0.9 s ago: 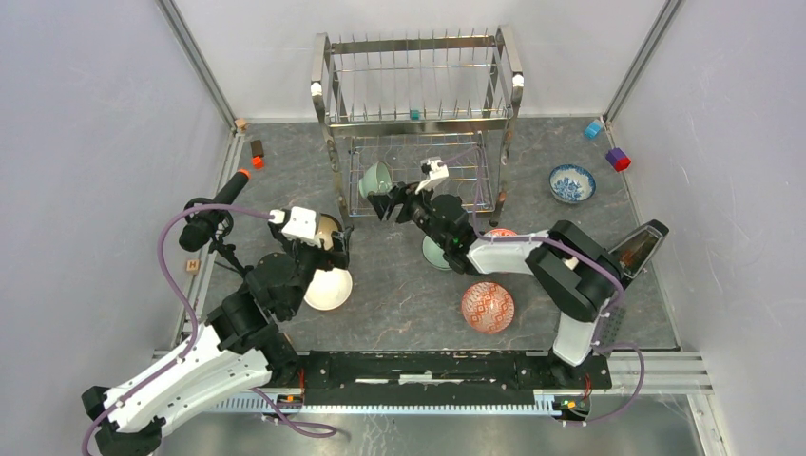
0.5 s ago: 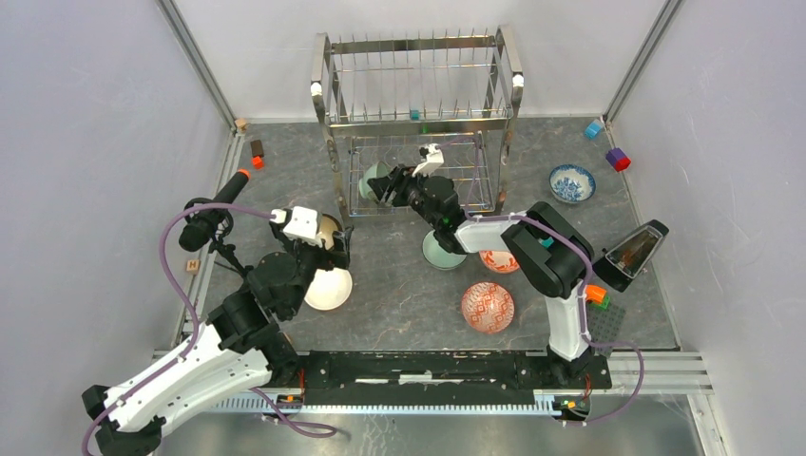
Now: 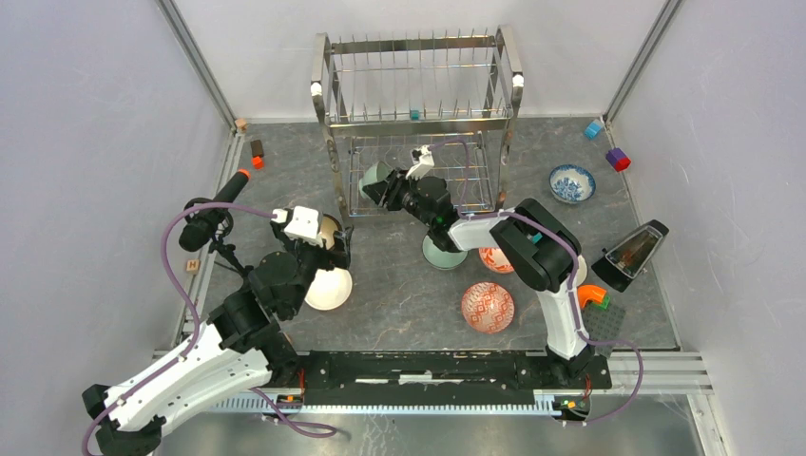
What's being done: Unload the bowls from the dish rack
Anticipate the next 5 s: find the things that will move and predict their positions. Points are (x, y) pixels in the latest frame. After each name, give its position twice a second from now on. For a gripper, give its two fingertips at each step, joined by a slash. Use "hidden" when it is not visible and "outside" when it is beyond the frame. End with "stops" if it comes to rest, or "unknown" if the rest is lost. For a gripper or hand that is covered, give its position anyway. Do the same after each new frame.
pale green bowl: (375, 181) (374, 182) (375, 183) (377, 182) (382, 171) (391, 207) (395, 264) (417, 285) (427, 300) (418, 305) (413, 307)
robot's right gripper: (366, 185)/(375, 185) (373, 180)/(373, 180) (377, 179)/(377, 179) (382, 177)/(382, 177) (390, 172)/(390, 172) (399, 208)/(399, 208) (400, 280)/(400, 280) (414, 316)/(414, 316) (406, 323)/(406, 323) (402, 326)/(402, 326) (402, 332)/(405, 323)

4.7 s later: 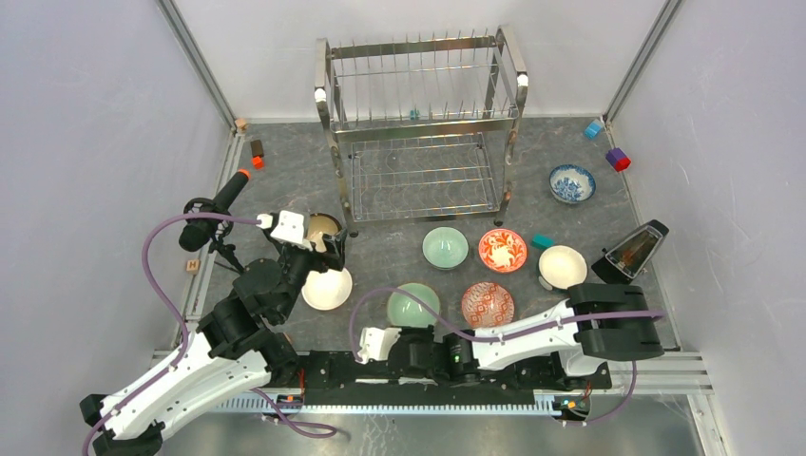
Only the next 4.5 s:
robot's left gripper: (308, 219)/(346, 228) (309, 219)/(348, 228) (319, 222)/(358, 233) (328, 224)/(366, 223) (318, 220)/(354, 211) (302, 218)/(342, 219) (320, 202)/(353, 199) (339, 199)/(352, 198) (323, 204)/(358, 199) (301, 217)/(338, 211)
robot's right gripper: (404, 327)/(404, 327) (399, 342)/(406, 316) (388, 320)/(414, 281) (469, 240)/(508, 230) (489, 230)/(530, 229) (501, 204)/(537, 212) (495, 226)/(529, 227) (494, 234)/(527, 232) (493, 239)/(526, 235) (500, 228)/(533, 224)

